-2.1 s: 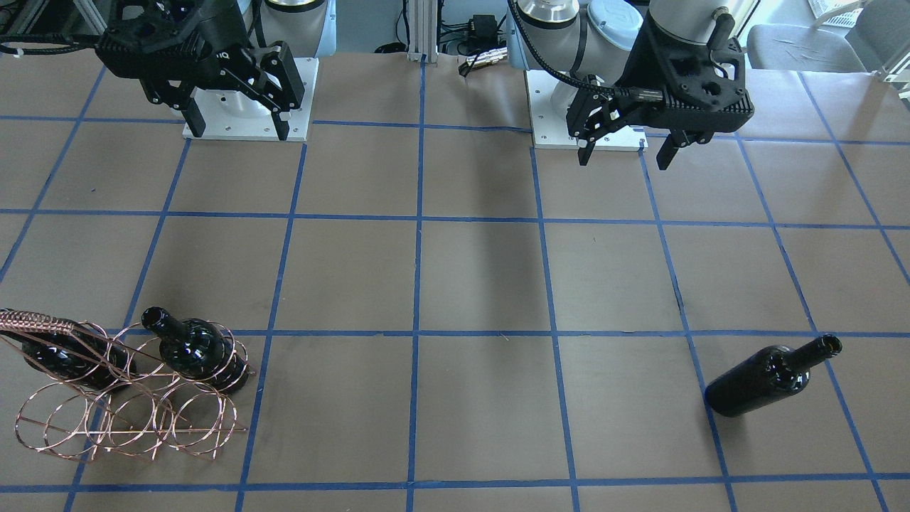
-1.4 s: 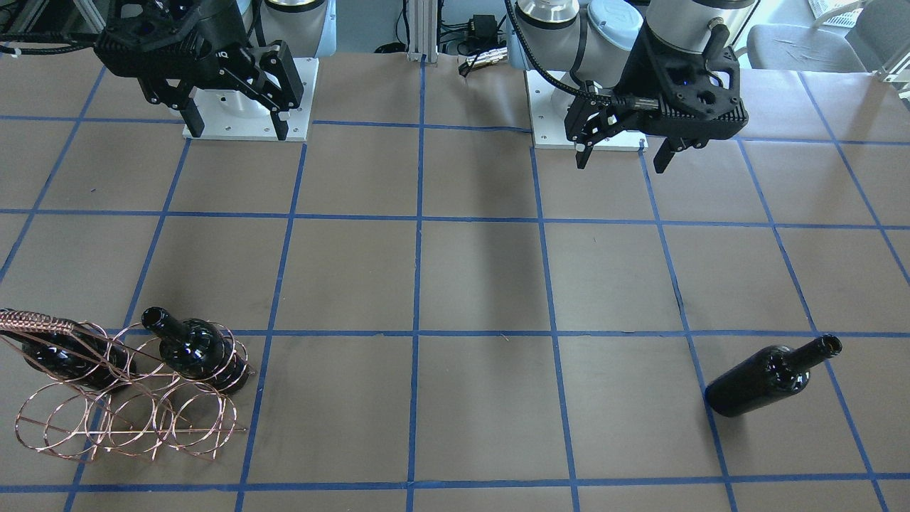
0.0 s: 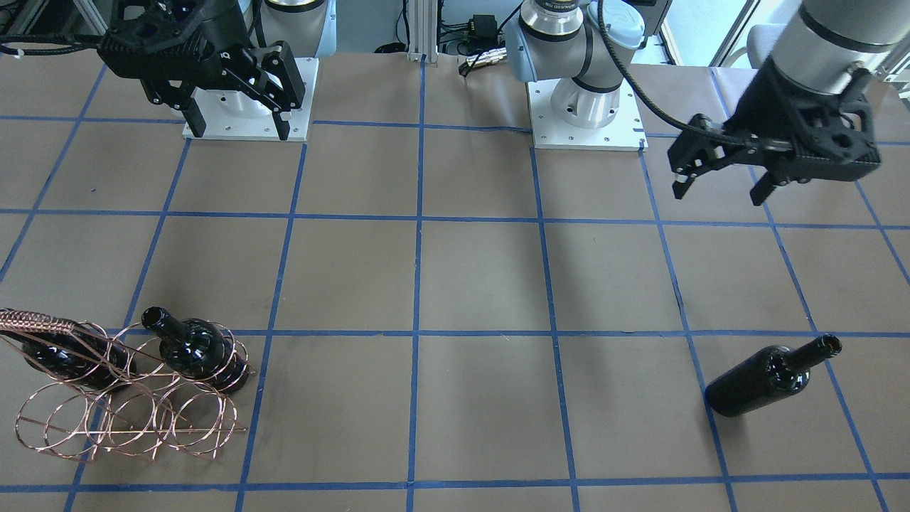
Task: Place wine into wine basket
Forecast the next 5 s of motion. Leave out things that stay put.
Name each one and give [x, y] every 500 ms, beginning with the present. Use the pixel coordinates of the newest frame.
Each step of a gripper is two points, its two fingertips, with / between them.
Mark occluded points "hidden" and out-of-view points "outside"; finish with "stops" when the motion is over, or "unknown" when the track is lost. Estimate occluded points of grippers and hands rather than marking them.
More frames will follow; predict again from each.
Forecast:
dark wine bottle: [766, 377] [766, 377] [766, 377] [766, 377] [766, 377] [766, 377] [717, 364] [664, 350] [611, 335] [520, 297] [456, 266]
robot's left gripper: [750, 195]/[676, 190] [840, 264]/[766, 256] [855, 320]/[786, 312] [847, 348]/[785, 340] [825, 351]/[787, 346] [818, 347]/[787, 344] [812, 343]/[790, 341] [790, 337]/[766, 334] [661, 303]/[638, 300] [529, 246]/[507, 244] [477, 220]/[457, 217]

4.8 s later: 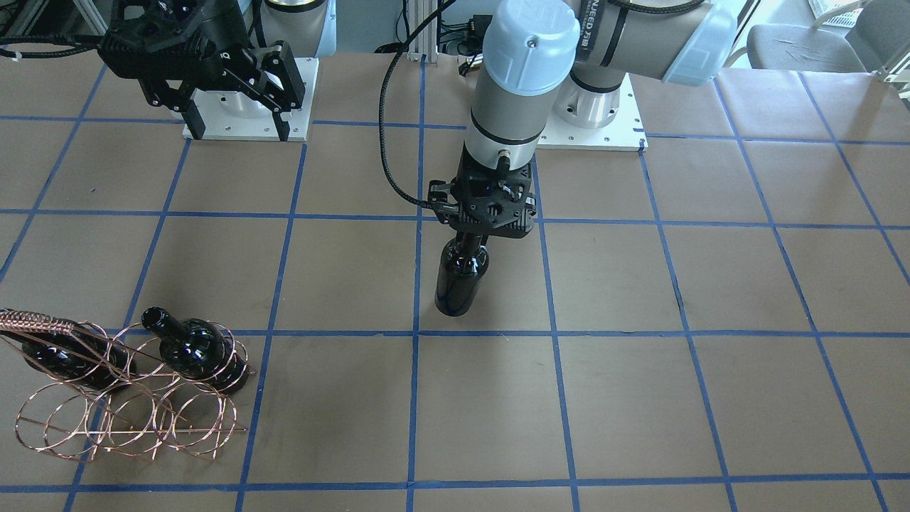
dark wine bottle: [462, 272] [447, 259] [446, 252] [446, 248] stops
robot's left gripper: [488, 227]/[467, 224] [470, 214]/[450, 210] [469, 208]/[450, 204] [470, 205]/[451, 201] [480, 204]/[435, 196] [519, 186]/[452, 177] [655, 202]/[582, 198] [722, 192]/[647, 191] [729, 172]/[654, 171] [736, 166]/[660, 167] [735, 164]/[659, 165]
robot's right gripper: [283, 134]/[204, 130] [282, 133]/[203, 131] [282, 133]/[203, 131] [283, 133]/[203, 130] [283, 133]/[204, 130] [286, 132]/[207, 130] [298, 135]/[219, 131] [428, 160]/[357, 155] [479, 172]/[417, 166] [472, 177]/[413, 171] [466, 185]/[419, 180]

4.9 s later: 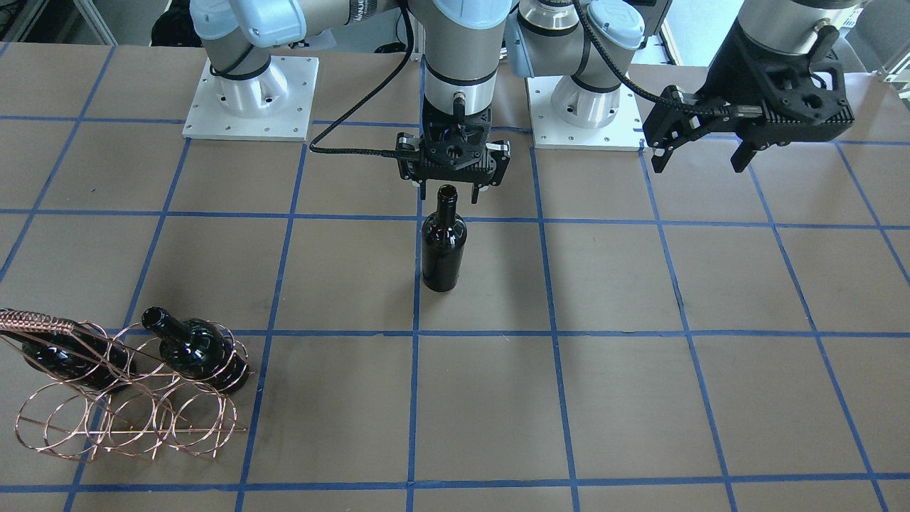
dark wine bottle: [444, 245] [444, 245] [444, 245] [444, 245] [444, 245] [435, 245] [409, 243] [283, 224] [201, 241] [139, 276] [87, 309]
robot's right gripper: [468, 183]/[417, 179] [462, 188]/[422, 184] [459, 188]/[424, 185] [455, 189]/[424, 186] [452, 189]/[428, 187] [451, 188]/[430, 187] [416, 185]/[393, 184] [287, 159]/[261, 159] [127, 160]/[98, 163] [61, 176]/[28, 180] [41, 252]/[7, 257]

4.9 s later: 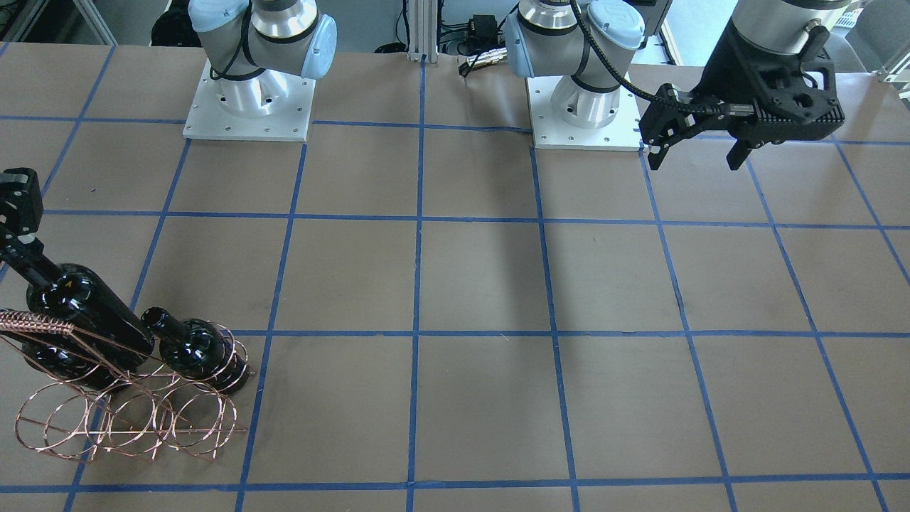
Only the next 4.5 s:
dark wine bottle: [85, 307] [100, 322] [111, 331] [120, 338] [127, 344] stops
robot's left gripper: [732, 160]/[657, 161] [732, 160]/[656, 161] [731, 160]/[656, 161] [730, 161]/[655, 161] [729, 161]/[655, 161] [729, 161]/[654, 161] [729, 161]/[654, 161] [725, 159]/[650, 159] [713, 151]/[637, 150] [685, 144]/[609, 139]
robot's right gripper: [41, 246]/[8, 251] [50, 269]/[17, 274] [54, 275]/[22, 280] [72, 290]/[42, 295] [85, 295]/[56, 300] [86, 295]/[54, 301] [98, 272]/[22, 285] [148, 194]/[66, 202] [210, 157]/[141, 161] [213, 158]/[132, 162]

